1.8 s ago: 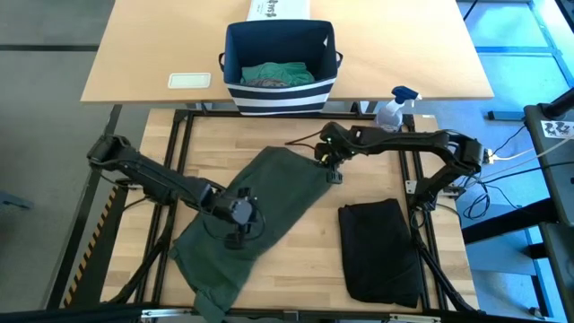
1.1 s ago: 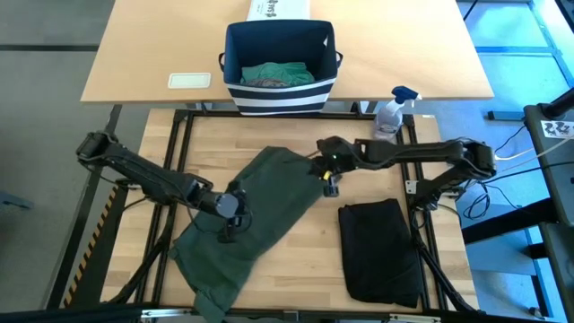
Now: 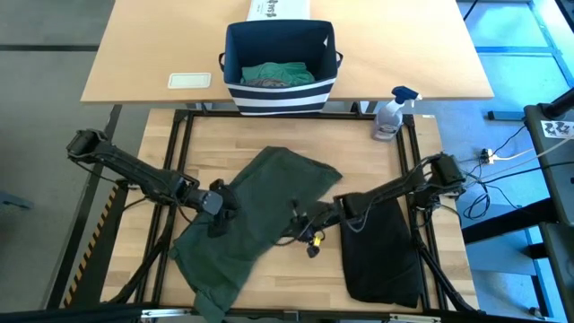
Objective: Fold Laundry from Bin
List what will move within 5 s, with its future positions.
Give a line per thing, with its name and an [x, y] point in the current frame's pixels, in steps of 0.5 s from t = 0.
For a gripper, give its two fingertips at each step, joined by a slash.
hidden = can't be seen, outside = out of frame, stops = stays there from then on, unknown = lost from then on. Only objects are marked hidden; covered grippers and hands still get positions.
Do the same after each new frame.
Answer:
dark green shirt: [251, 223] [251, 223] [251, 224] [261, 221] [265, 217] [267, 215] [266, 216] [265, 215] [267, 211] stops
robot's left gripper: [237, 211]/[237, 218] [233, 220]/[234, 226] [238, 232]/[238, 238] [247, 227]/[247, 233] [259, 224]/[258, 231] [263, 250]/[262, 258] [256, 279]/[256, 280] [241, 292]/[241, 292] [239, 296]/[239, 296] [243, 257]/[243, 257] [225, 242]/[225, 242]
robot's right gripper: [279, 234]/[279, 234] [294, 203]/[294, 203] [309, 174]/[309, 174] [318, 154]/[318, 153] [312, 152]/[312, 152] [303, 184]/[303, 184] [305, 186]/[305, 186] [310, 173]/[310, 173] [312, 172]/[312, 172] [307, 172]/[307, 172] [287, 217]/[287, 217]

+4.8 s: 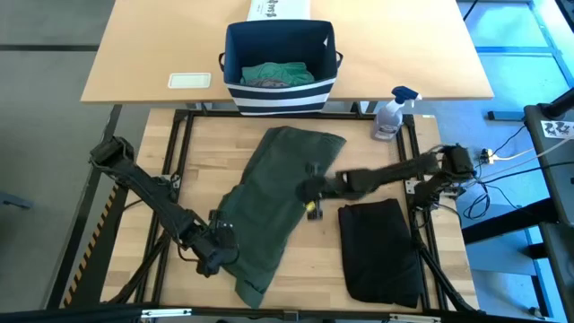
robot's left gripper: [227, 245]/[227, 245] [227, 244]/[227, 244] [231, 249]/[231, 249] [235, 256]/[235, 256] [244, 254]/[244, 254] [255, 256]/[254, 256] [251, 253]/[251, 253] [238, 242]/[238, 242] [227, 251]/[224, 258] [231, 249]/[228, 261] [229, 259]/[224, 271]
robot's right gripper: [296, 193]/[296, 193] [284, 250]/[284, 249] [277, 278]/[269, 265] [279, 276]/[269, 262] [278, 267]/[269, 256] [272, 260]/[264, 248] [270, 261]/[267, 257] [271, 253]/[271, 253] [268, 249]/[267, 248] [282, 261]/[278, 250] [288, 268]/[280, 253]

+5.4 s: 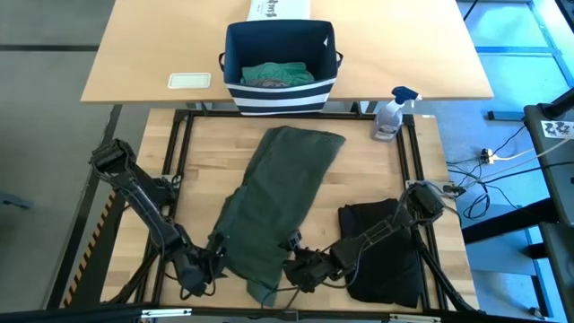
dark green shirt: [274, 206] [274, 206] [274, 206] [274, 206] [274, 206] [274, 205] [280, 198] [287, 190] [292, 185] stops
robot's left gripper: [233, 264]/[227, 276] [236, 261]/[224, 278] [241, 246]/[232, 262] [239, 244]/[234, 256] [237, 248]/[235, 255] [240, 249]/[239, 249] [249, 239]/[249, 239] [264, 226]/[264, 226] [273, 209]/[273, 209] [277, 200]/[277, 200] [278, 199]/[278, 199]
robot's right gripper: [284, 261]/[279, 245] [282, 256]/[277, 239] [281, 253]/[277, 236] [281, 253]/[277, 236] [280, 250]/[277, 233] [284, 252]/[280, 238] [287, 270]/[282, 257] [282, 268]/[280, 254] [284, 255]/[285, 243] [285, 240]/[288, 230] [282, 230]/[288, 221]

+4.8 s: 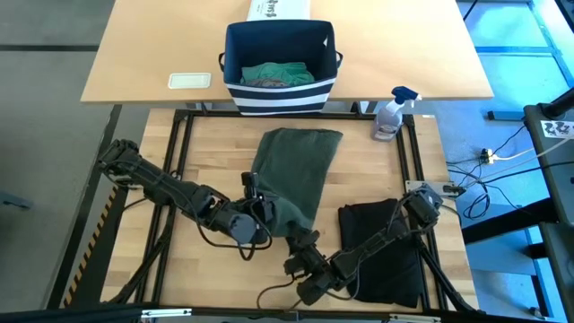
dark green shirt: [293, 181] [291, 187] [288, 192] [287, 213] [286, 226] [289, 229] [291, 229] [293, 222] [292, 213] [290, 204] [290, 198]
robot's left gripper: [278, 200]/[278, 200] [278, 197]/[278, 197] [256, 198]/[256, 198] [235, 253]/[235, 253] [234, 271]/[234, 271] [243, 277]/[243, 277] [249, 288]/[249, 288] [266, 265]/[266, 265] [268, 249]/[268, 249] [266, 212]/[266, 212] [271, 185]/[271, 186]
robot's right gripper: [284, 231]/[289, 222] [278, 232]/[283, 224] [284, 238]/[285, 237] [293, 258]/[293, 258] [296, 270]/[296, 269] [298, 276]/[298, 276] [301, 279]/[301, 279] [309, 261]/[309, 261] [311, 256]/[311, 256] [313, 228]/[313, 228] [322, 202]/[322, 202]

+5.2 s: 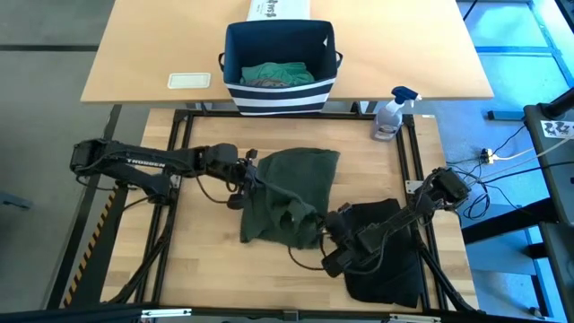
dark green shirt: [290, 197] [289, 195] [292, 190] [293, 185] [291, 177] [291, 177] [291, 177] [291, 177] [291, 177] [289, 186] [287, 200]
robot's left gripper: [269, 186]/[269, 186] [269, 181]/[269, 181] [274, 160]/[274, 160] [282, 156]/[282, 156] [277, 141]/[277, 147] [277, 130]/[278, 139] [288, 178]/[286, 188] [288, 198]/[286, 208] [289, 197]/[288, 207] [287, 201]/[287, 210] [275, 227]/[274, 231]
robot's right gripper: [312, 212]/[312, 212] [307, 204]/[307, 204] [319, 175]/[319, 175] [326, 167]/[327, 167] [331, 164]/[334, 162] [322, 164]/[325, 161] [311, 157]/[314, 154] [308, 145]/[309, 140] [301, 155]/[299, 144] stops

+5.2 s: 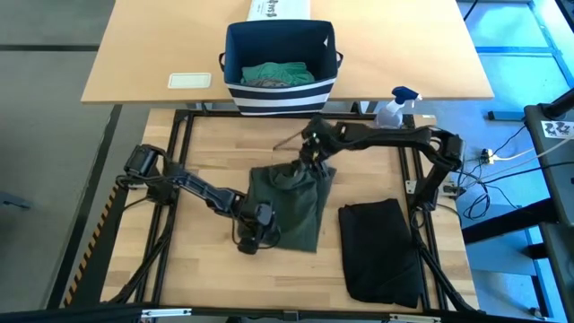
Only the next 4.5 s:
dark green shirt: [286, 206] [282, 210] [279, 213] [276, 214] [272, 217] [267, 219] stops
robot's left gripper: [267, 237]/[266, 240] [256, 238]/[254, 241] [250, 238]/[248, 241] [249, 238]/[248, 241] [242, 240]/[241, 243] [229, 240]/[228, 242] [233, 238]/[231, 241] [237, 234]/[235, 237] [252, 227]/[251, 231] [260, 211]/[259, 215]
robot's right gripper: [302, 172]/[298, 162] [297, 190]/[292, 180] [295, 196]/[290, 186] [295, 197]/[293, 192] [303, 191]/[303, 190] [305, 182]/[305, 182] [298, 186]/[296, 179] [295, 185]/[291, 172] [278, 190]/[277, 189] [285, 190]/[285, 189]

